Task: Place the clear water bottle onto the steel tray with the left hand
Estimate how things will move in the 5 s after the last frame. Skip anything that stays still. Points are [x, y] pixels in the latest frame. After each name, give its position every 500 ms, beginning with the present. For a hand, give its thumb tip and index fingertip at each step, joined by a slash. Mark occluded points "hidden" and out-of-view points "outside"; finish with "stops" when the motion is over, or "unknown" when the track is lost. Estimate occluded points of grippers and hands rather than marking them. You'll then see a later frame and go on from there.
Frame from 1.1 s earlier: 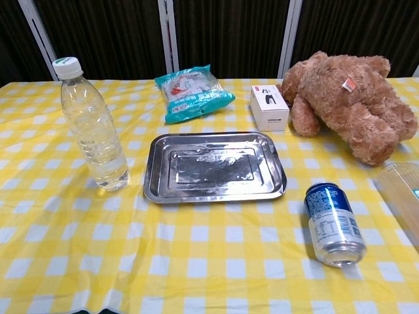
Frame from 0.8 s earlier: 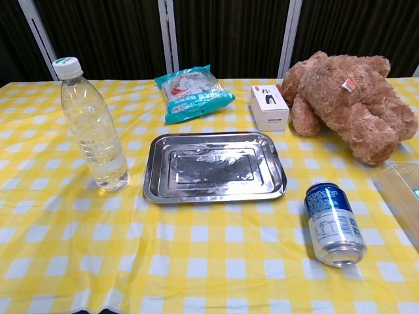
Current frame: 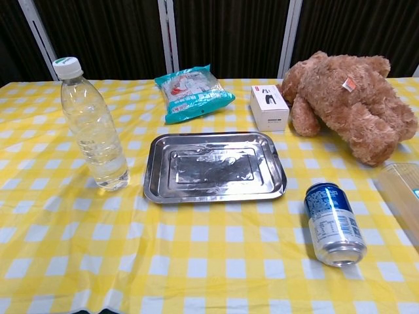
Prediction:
clear water bottle: [92, 128] [92, 128] [92, 128] [95, 128] [90, 119] [93, 67] [92, 15] [76, 32] [85, 26] [38, 0] [90, 70]
left robot hand: outside outside [54, 147]/[65, 101] [99, 140]/[102, 107] [111, 126]/[112, 104] [114, 69]/[113, 58] [112, 9]/[111, 1] [97, 20]/[97, 1] [104, 12]/[102, 0] [58, 0]/[58, 0] [113, 68]/[115, 49]

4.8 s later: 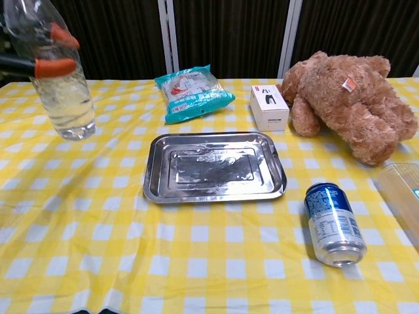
clear water bottle: [52, 65] [148, 76] [126, 57] [23, 48] [81, 68] [174, 89] [193, 103] [203, 115] [198, 120] [193, 120] [193, 120]
left robot hand: [75, 64]/[78, 45] [171, 74]/[171, 55] [151, 52]/[152, 34] [37, 39]/[40, 22] [101, 67]/[105, 48] [197, 95]/[196, 75] [215, 109]/[213, 91] [222, 121]/[220, 104] [216, 129]/[212, 106] [180, 137]/[173, 85] [96, 129]/[107, 76]

